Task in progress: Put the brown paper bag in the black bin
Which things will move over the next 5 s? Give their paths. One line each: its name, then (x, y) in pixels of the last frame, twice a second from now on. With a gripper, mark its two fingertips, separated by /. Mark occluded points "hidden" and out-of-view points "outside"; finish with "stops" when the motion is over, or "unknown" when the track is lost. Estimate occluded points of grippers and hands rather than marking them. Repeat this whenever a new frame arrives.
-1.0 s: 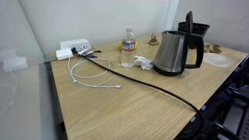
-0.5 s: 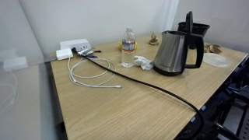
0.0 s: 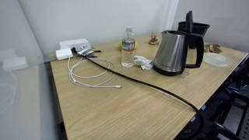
gripper: outside outside outside (237, 22)/(216, 19) (238, 20)/(217, 16) (236, 21)/(217, 17) (237, 34)/(220, 29) (226, 41)/(215, 36) (221, 47)/(212, 42) (218, 52)/(209, 47) (215, 51)/(209, 47)

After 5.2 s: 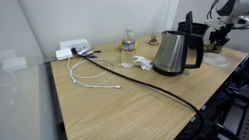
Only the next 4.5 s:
crumpled brown paper bag: (213, 48) (218, 35) (224, 15) (208, 2) (202, 8) (202, 15) (199, 19) hidden hidden hidden
gripper: (214, 50)/(210, 47) (218, 42)/(218, 42) (222, 15)/(222, 15) outside (200, 9)/(200, 8) (200, 18)/(200, 18) (200, 19)/(198, 14) (204, 14)/(199, 4) (205, 11)/(200, 1) (205, 11)/(200, 1)

